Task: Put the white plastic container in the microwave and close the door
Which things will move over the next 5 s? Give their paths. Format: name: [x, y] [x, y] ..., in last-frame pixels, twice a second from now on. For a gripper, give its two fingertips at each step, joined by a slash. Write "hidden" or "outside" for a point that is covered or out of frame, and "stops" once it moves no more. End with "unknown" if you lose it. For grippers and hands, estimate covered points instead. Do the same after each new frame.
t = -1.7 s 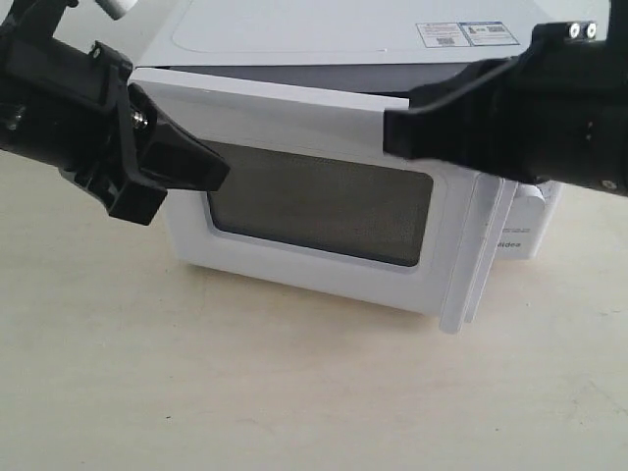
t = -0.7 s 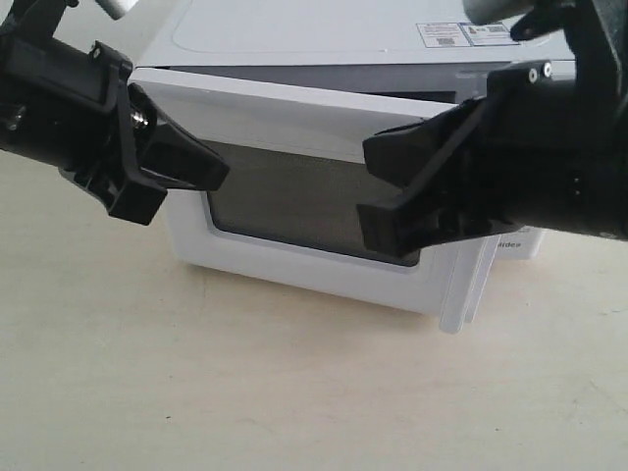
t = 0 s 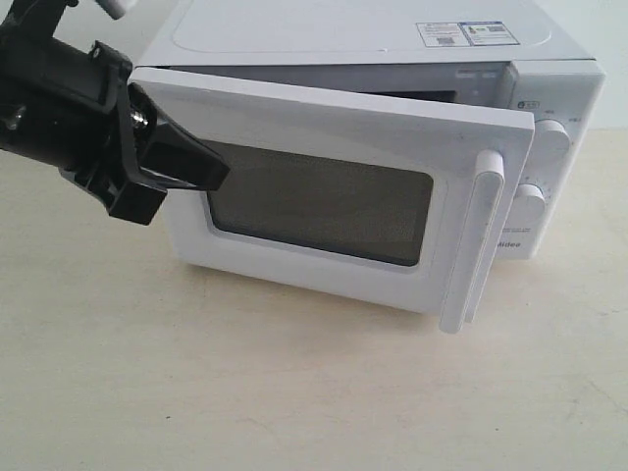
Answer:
white microwave door: [329, 192] [329, 192] [329, 192] [329, 192] [328, 187] [325, 175] [323, 169] stops
robot's left gripper: [226, 173]/[228, 176] [226, 173]/[228, 176] [226, 173]/[228, 176] [226, 173]/[228, 176] [226, 173]/[228, 176] [226, 172]/[228, 175] [226, 170]/[228, 173] [226, 168]/[228, 171] [225, 166]/[228, 169] [231, 167]/[234, 169] outside
robot's right gripper: outside outside [481, 36]/[481, 36] [428, 114]/[428, 114] [448, 130]/[448, 130] [450, 99]/[450, 99] [450, 72]/[450, 72] [442, 80]/[442, 80] [457, 75]/[457, 75] [555, 15]/[555, 15] [615, 182]/[615, 182]

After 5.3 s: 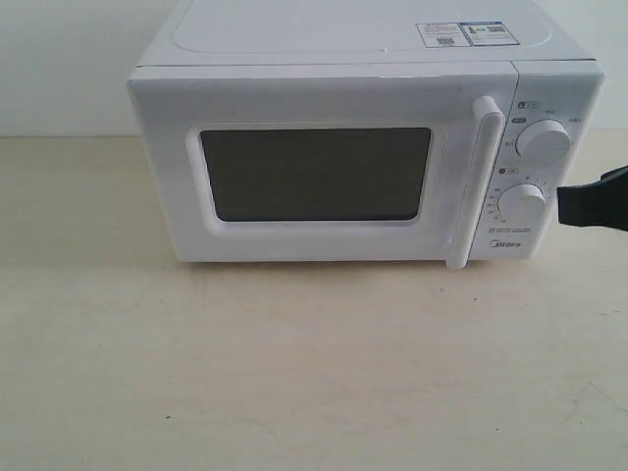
robot's right gripper: [614, 182]/[614, 182] [614, 182]/[614, 182] [614, 182]/[614, 182] [613, 182]/[613, 182] [613, 182]/[613, 182] [613, 182]/[613, 182] [613, 182]/[613, 182] [613, 182]/[613, 182] [613, 182]/[613, 182] outside outside

